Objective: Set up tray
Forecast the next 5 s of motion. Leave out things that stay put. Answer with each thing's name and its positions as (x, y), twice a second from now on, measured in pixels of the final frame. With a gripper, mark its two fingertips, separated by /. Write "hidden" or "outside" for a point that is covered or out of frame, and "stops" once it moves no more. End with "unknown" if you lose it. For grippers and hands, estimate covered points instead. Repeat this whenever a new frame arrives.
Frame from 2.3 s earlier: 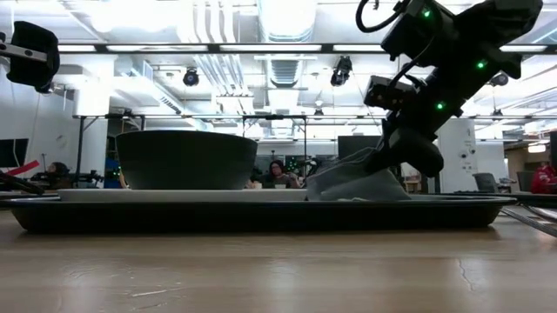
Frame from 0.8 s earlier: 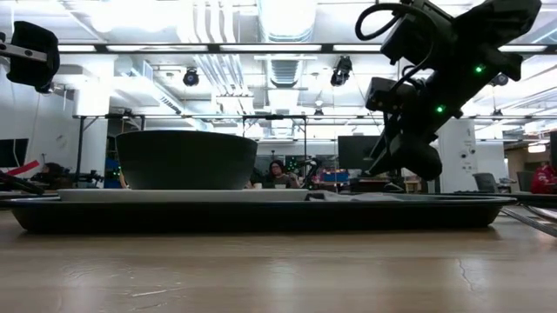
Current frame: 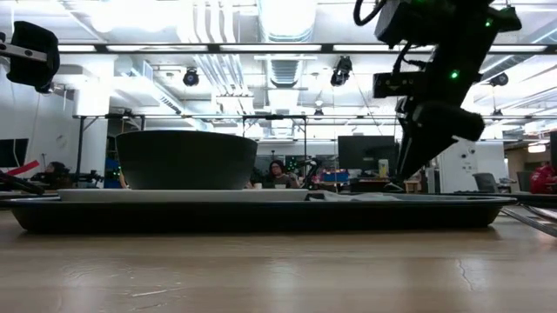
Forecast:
robot's right gripper: (402, 176)/(400, 171) (468, 132)/(455, 140) (469, 69)/(456, 86) (518, 82)/(518, 99) outside outside outside outside outside outside outside

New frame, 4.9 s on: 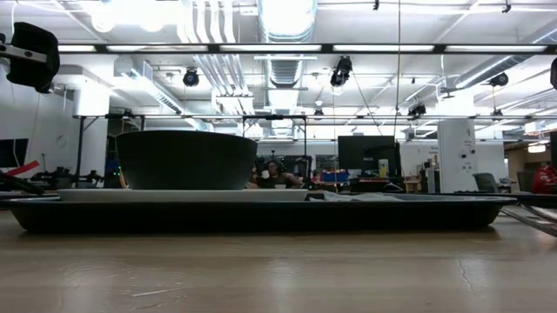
grey-handled fork: (538, 224) (533, 180) (496, 136) (435, 156) (396, 174) (387, 182) (379, 190) (376, 199) (371, 199) stops
robot's right gripper: outside outside outside (416, 163)/(416, 163) (387, 177)/(387, 177) (363, 181)/(364, 181) (375, 198)/(376, 198) (377, 216)/(378, 216) (366, 207)/(379, 208) (357, 187)/(371, 188) (347, 169)/(360, 171)

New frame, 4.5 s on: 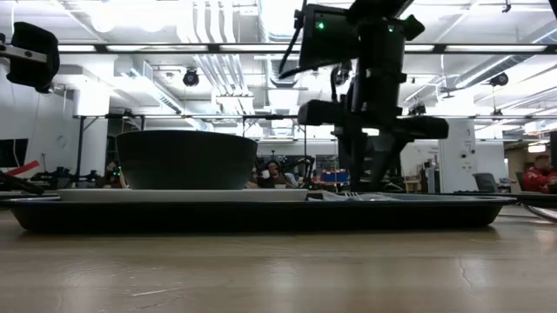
robot's right gripper: (357, 187)/(371, 188) (347, 169)/(360, 171) (348, 124)/(356, 131) (354, 103)/(359, 110) (422, 119)/(424, 123) (514, 114)/(511, 116) outside outside outside outside outside

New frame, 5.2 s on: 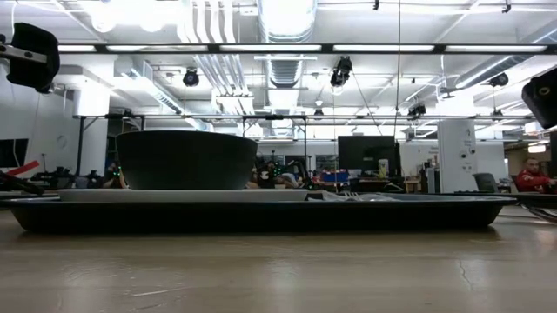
teal-handled spoon: (545, 213) (551, 211) (538, 160) (519, 120) (477, 128) (418, 146) (359, 174) (351, 186) (350, 186) (356, 187) (358, 189)
robot's right gripper: outside outside outside outside (476, 137)/(477, 138) (385, 144)/(389, 145) (344, 184)/(348, 185) (338, 187)/(342, 188) (339, 187)/(343, 188) (345, 189)/(349, 189) (349, 189)/(353, 190)

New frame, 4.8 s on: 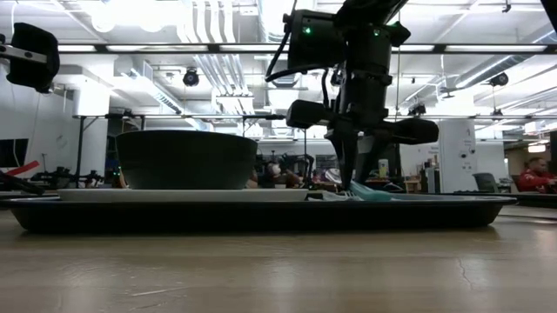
teal-handled spoon: (359, 188) (356, 192) (353, 195) (350, 198) stops
robot's right gripper: (349, 190)/(353, 190) (352, 201)/(356, 201) (350, 208)/(360, 209) (349, 206)/(359, 207) (345, 189)/(356, 190) (340, 162)/(347, 163) (408, 153)/(410, 154) (461, 137)/(457, 137) (509, 75)/(505, 76) outside outside

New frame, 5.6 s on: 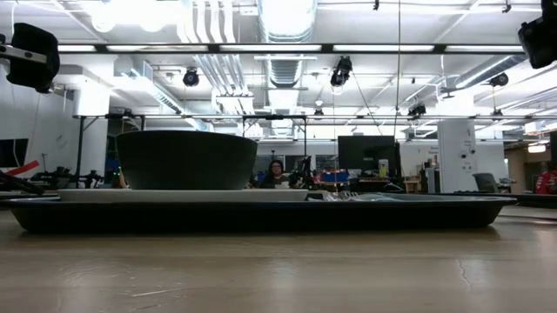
grey-handled knife: (534, 217) (534, 217) (534, 217) (534, 217) (534, 217) (538, 217) (541, 217) (541, 185) (510, 185) (459, 184) (407, 183)
robot's right gripper: outside outside outside outside outside outside outside outside (516, 159)/(517, 159) (419, 165)/(420, 165) (392, 185)/(393, 185)

